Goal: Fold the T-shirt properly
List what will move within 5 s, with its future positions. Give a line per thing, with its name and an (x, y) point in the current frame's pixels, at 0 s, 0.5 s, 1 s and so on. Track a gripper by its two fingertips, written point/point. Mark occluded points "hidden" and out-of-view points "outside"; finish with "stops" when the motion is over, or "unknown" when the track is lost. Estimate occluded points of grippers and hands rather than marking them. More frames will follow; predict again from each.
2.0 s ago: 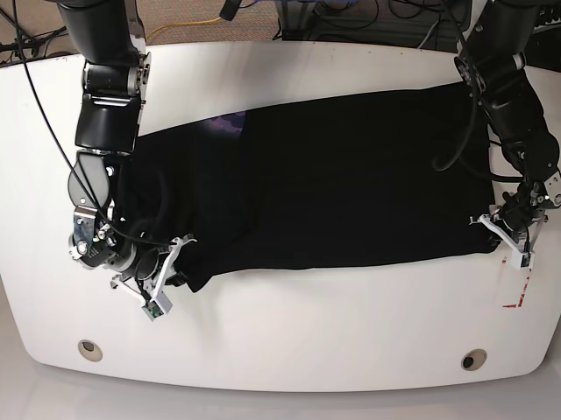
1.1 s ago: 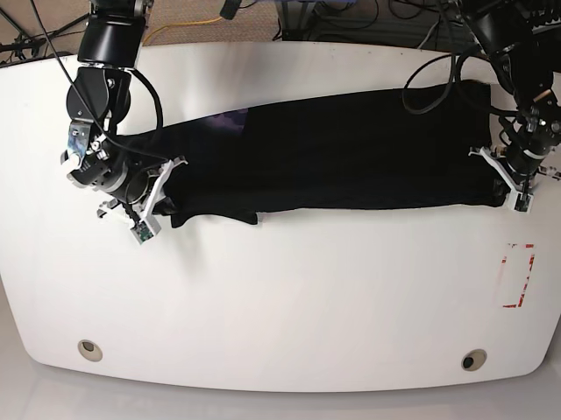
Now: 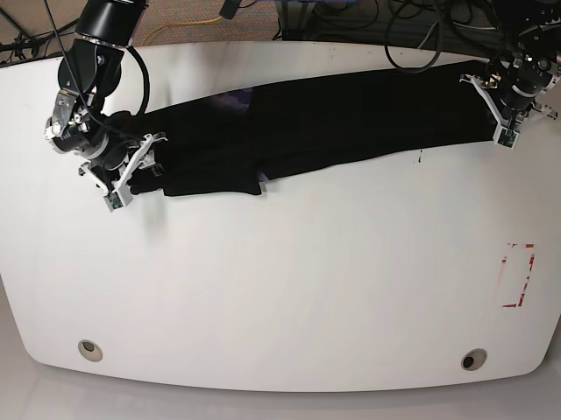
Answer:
black T-shirt: (305, 129) (305, 129) (305, 129) (306, 129) (308, 129) (310, 129) (310, 129) (310, 129) (310, 129) (310, 129) (322, 136)
robot's left gripper: (497, 127)/(495, 126) (506, 132)/(484, 124) (507, 139)/(485, 131) (499, 136)/(477, 128) (495, 137)/(474, 130) (494, 144)/(474, 136) (502, 176)/(474, 166) (537, 146)/(506, 145) (518, 125)/(489, 126) (489, 128)/(466, 126) (492, 129)/(490, 128)
robot's right gripper: (161, 177)/(140, 184) (172, 201)/(141, 210) (182, 196)/(153, 202) (176, 205)/(175, 205) (165, 177)/(163, 178) (137, 156)/(129, 157) (153, 164)/(125, 173) (189, 147)/(166, 154) (196, 145)/(175, 149) (205, 142)/(183, 148) (198, 146)/(187, 148)

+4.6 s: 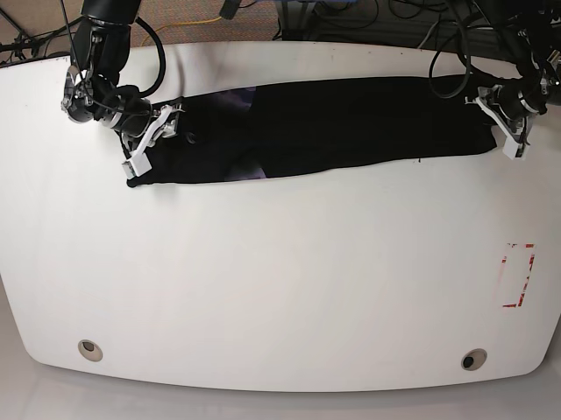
black T-shirt: (310, 129) (324, 137) (294, 140) (280, 141) (270, 142) (265, 142) (260, 143) stops
robot's left gripper: (480, 127)/(470, 126) (496, 143)/(493, 142) (422, 144)/(419, 143) (374, 158)/(371, 156) (335, 159)/(330, 156) (315, 166)/(310, 163) (273, 178)/(250, 153) (333, 197)/(308, 175) (351, 147)/(347, 144) (354, 143)/(349, 140) (358, 143)/(354, 140)
robot's right gripper: (204, 143)/(183, 150) (199, 146)/(188, 149) (200, 146)/(189, 149) (200, 146)/(189, 149) (200, 147)/(189, 150) (200, 147)/(189, 150) (199, 150)/(188, 153) (187, 156)/(175, 159) (135, 182)/(111, 181) (155, 170)/(133, 168) (170, 160)/(167, 160)

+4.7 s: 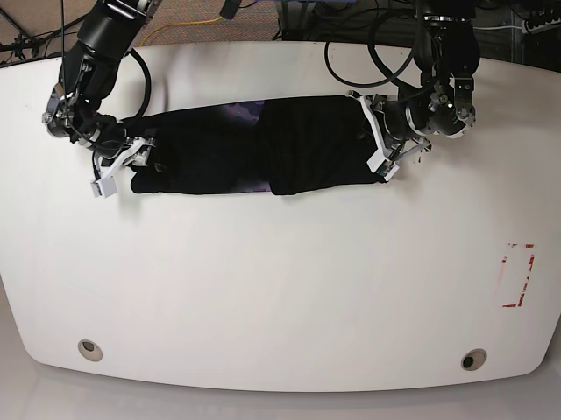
black T-shirt: (259, 146) (258, 146) (268, 158) (307, 161) (315, 160) (315, 159) (315, 157) (315, 157) (316, 161) (321, 172) (326, 177)
robot's left gripper: (359, 143)/(354, 140) (357, 143)/(353, 140) (348, 148)/(344, 145) (347, 143)/(343, 140) (343, 145)/(339, 142) (424, 177)/(420, 176) (459, 166)/(455, 164) (351, 153)/(347, 150) (331, 151)/(327, 148) (370, 167)/(366, 163) (357, 179)/(354, 175)
robot's right gripper: (171, 169)/(149, 167) (161, 174)/(159, 174) (200, 186)/(198, 187) (301, 184)/(299, 186) (337, 161)/(314, 184) (360, 173)/(335, 194) (390, 182)/(366, 204) (305, 215)/(288, 227) (296, 213)/(286, 217) (295, 218)/(285, 222) (294, 227)/(284, 234)

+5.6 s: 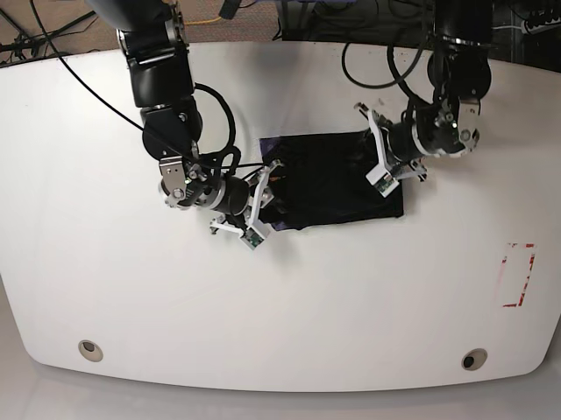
black T-shirt: (332, 179) (371, 152) (386, 127) (340, 148) (328, 157) (322, 160) (325, 170) (339, 146) (335, 133) (316, 145) (313, 151)
robot's left gripper: (358, 166)/(355, 163) (399, 204)/(396, 201) (402, 227)/(399, 224) (424, 193)/(419, 189) (403, 140)/(399, 138) (385, 132)/(381, 130) (395, 184)/(391, 182) (384, 235)/(380, 233) (407, 189)/(403, 186) (388, 126)/(384, 122) (364, 118)/(361, 115)
robot's right gripper: (289, 209)/(279, 218) (308, 164)/(298, 173) (345, 140)/(336, 150) (279, 192)/(268, 200) (273, 208)/(262, 218) (293, 226)/(283, 235) (278, 208)/(268, 216) (296, 175)/(287, 183) (274, 192)/(263, 200) (259, 210)/(248, 218) (257, 218)/(247, 226)

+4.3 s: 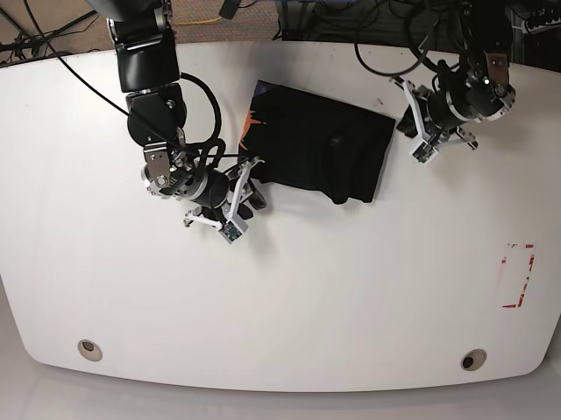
black T-shirt: (316, 143) (314, 149) (312, 155) (323, 164) (330, 173) (330, 175) (368, 186) (463, 196) (522, 182) (529, 170) (536, 157)
robot's left gripper: (405, 139)/(401, 136) (368, 111)/(364, 108) (368, 138)/(365, 135) (363, 201)/(360, 199) (378, 228)/(374, 225) (358, 207)/(330, 191) (345, 189)/(318, 180) (480, 201)/(454, 195) (543, 185)/(520, 174) outside/(539, 193) (496, 240)/(463, 232)
robot's right gripper: (261, 210)/(251, 217) (259, 214)/(249, 222) (245, 196)/(234, 204) (273, 160)/(262, 168) (287, 170)/(276, 178) (245, 177)/(233, 185) (234, 176)/(223, 184) (230, 185)/(218, 193) (233, 182)/(220, 190) (213, 189)/(201, 197) (189, 215)/(176, 222)

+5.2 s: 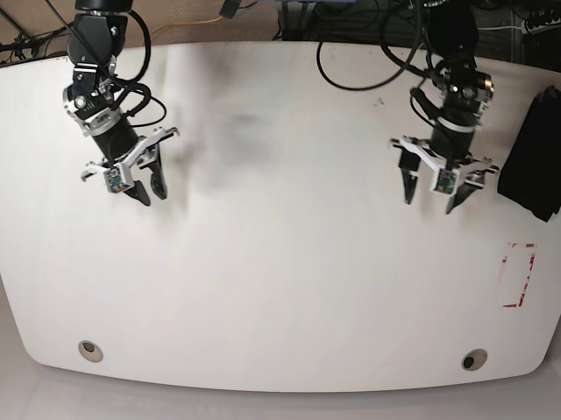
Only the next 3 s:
robot's left gripper: (456, 219)/(422, 211) (417, 104)/(384, 95) (424, 11)/(393, 4) outside outside (398, 17)/(374, 16) (403, 19)/(380, 19)
robot's right gripper: (169, 202)/(156, 208) (145, 130)/(132, 134) (164, 32)/(151, 33) outside outside (202, 20)/(192, 20) (201, 24)/(190, 25)

